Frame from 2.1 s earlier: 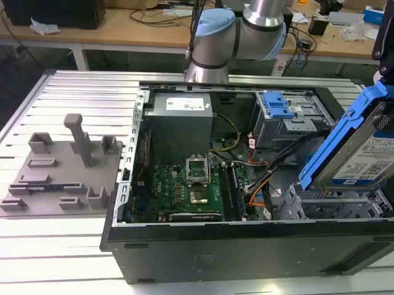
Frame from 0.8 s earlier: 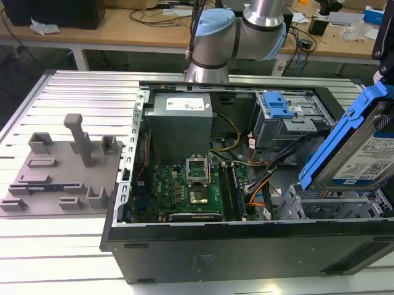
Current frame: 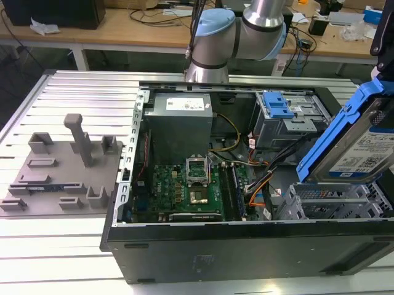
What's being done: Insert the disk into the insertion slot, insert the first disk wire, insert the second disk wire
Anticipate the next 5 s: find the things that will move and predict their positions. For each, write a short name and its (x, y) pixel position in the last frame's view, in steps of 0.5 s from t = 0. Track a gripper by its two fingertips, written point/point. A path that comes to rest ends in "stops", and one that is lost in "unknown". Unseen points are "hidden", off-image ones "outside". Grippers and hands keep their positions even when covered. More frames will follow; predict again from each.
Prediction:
hard disk in blue caddy: (366, 136) (368, 136) (371, 136) (375, 136) (376, 136) (375, 136) (374, 136) (372, 137) (371, 138) (370, 138) (368, 140)
gripper: (368, 105)/(381, 123) (369, 105)/(383, 123) (373, 105)/(387, 123) (377, 106)/(391, 123) (377, 105)/(391, 123) (376, 105)/(390, 123) (375, 106)/(388, 123) (373, 108)/(386, 125) (372, 109)/(385, 126) (369, 109)/(382, 126) (367, 110)/(380, 127)

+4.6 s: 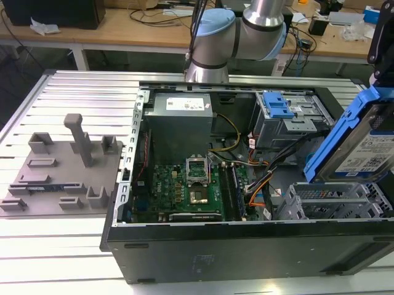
hard disk in blue caddy: (369, 138) (368, 140) (366, 143) (365, 145) (364, 147) (362, 149) (360, 152) (357, 154) (356, 156) (354, 158) (353, 161)
gripper: (369, 109)/(381, 126) (367, 110)/(379, 127) (365, 113)/(377, 130) (364, 115)/(376, 132) (362, 118)/(373, 135) (360, 121)/(371, 138) (358, 124)/(369, 141) (356, 127)/(367, 143) (355, 129)/(365, 146) (352, 132)/(363, 149) (350, 136)/(360, 152)

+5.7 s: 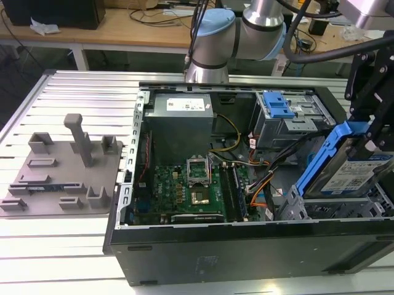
hard disk in blue caddy: (350, 164) (347, 169) (341, 177) (325, 200) (319, 209) stops
gripper: (348, 138)/(358, 155) (344, 144)/(353, 161) (339, 151)/(348, 167) (334, 152)/(346, 176) (333, 149)/(348, 177) (333, 149)/(348, 177) (333, 149)/(348, 177) (333, 149)/(347, 177) (328, 143)/(344, 167) (333, 152)/(352, 174) (333, 148)/(353, 167)

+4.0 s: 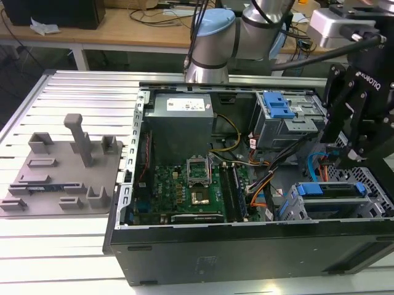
gripper: (328, 143)/(344, 167) (333, 152)/(352, 174) (333, 148)/(353, 167) (325, 134)/(344, 149) (343, 129)/(362, 143) (360, 128)/(382, 141) (357, 132)/(376, 144) (350, 127)/(367, 139) (346, 125)/(363, 136) (340, 128)/(355, 139) (338, 134)/(353, 145)

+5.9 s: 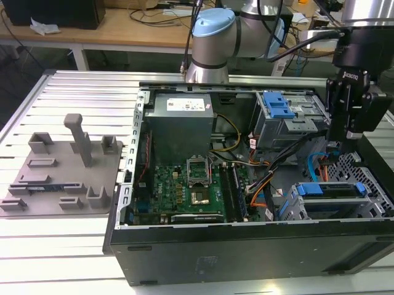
gripper: (336, 139)/(349, 151) (334, 143)/(344, 152) (332, 144)/(342, 153) (331, 144)/(341, 153) (331, 144)/(338, 151) (331, 145)/(338, 151) (331, 145)/(338, 151) (332, 146)/(337, 151) stops

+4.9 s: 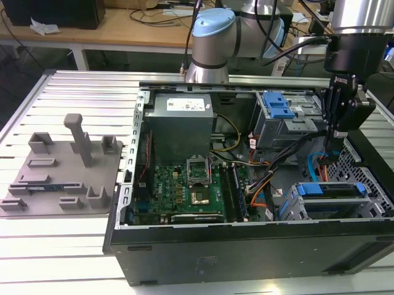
gripper: (334, 148)/(336, 149) (335, 149)/(337, 151) (336, 149)/(338, 151) (337, 151)/(339, 153) (340, 155)/(342, 157) (342, 160)/(343, 162) (342, 158)/(344, 160) (344, 156)/(345, 159) (346, 161)/(347, 164) stops

